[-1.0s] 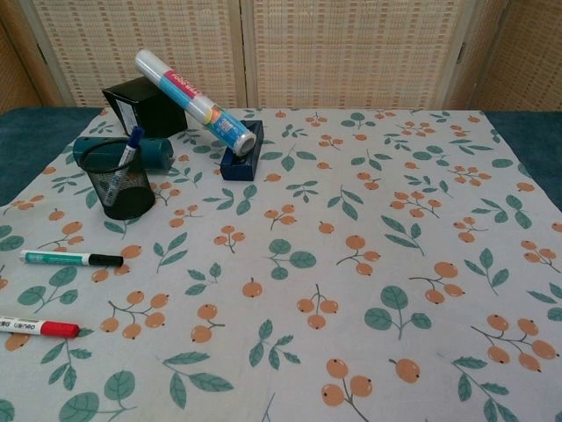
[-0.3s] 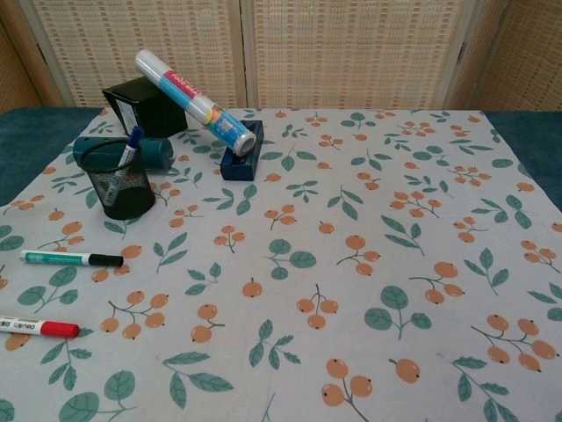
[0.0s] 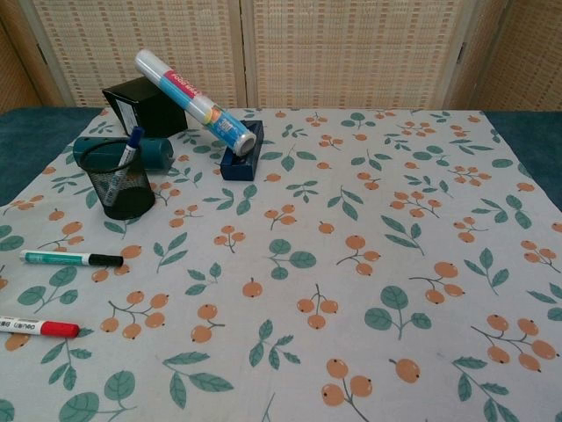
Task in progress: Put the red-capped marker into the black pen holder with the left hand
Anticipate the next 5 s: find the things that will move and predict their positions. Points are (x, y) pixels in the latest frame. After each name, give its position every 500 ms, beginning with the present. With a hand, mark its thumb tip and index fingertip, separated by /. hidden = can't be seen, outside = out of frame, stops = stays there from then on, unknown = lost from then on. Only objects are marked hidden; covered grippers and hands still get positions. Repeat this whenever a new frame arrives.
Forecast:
red-capped white marker: (29, 326) (29, 326) (29, 326) (29, 326) (30, 325) (25, 333) (17, 332) (6, 287) (75, 156) (127, 105) (134, 123)
left robot hand: outside (0, 347)/(25, 258) (55, 355)/(97, 299) (60, 349)/(84, 316) (39, 333)/(56, 308) (20, 342)/(26, 324) (23, 338)/(30, 324) (8, 293)/(12, 278) (74, 160)/(79, 143) (128, 102)/(132, 87) (137, 116)/(140, 103)

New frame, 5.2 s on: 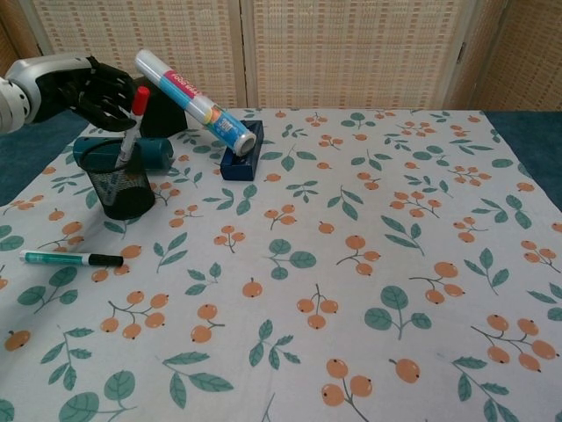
red-capped white marker: (131, 131) (128, 159) (124, 168) (124, 168) (124, 168) (124, 168) (124, 168) (124, 168) (124, 168) (123, 167) (120, 164)
black-capped green marker: (72, 258) (72, 258) (72, 258) (72, 258) (72, 258) (67, 253) (50, 232) (73, 132) (107, 106) (119, 138) (126, 172)
left robot hand: (134, 123)/(138, 110) (107, 124)/(131, 120) (58, 204)/(82, 184) (57, 269)/(76, 239) (89, 279)/(103, 254) (89, 266)/(100, 248) (71, 242)/(79, 233) (83, 133)/(91, 124) (112, 98)/(118, 90) (114, 114)/(125, 96) (103, 121)/(122, 91)

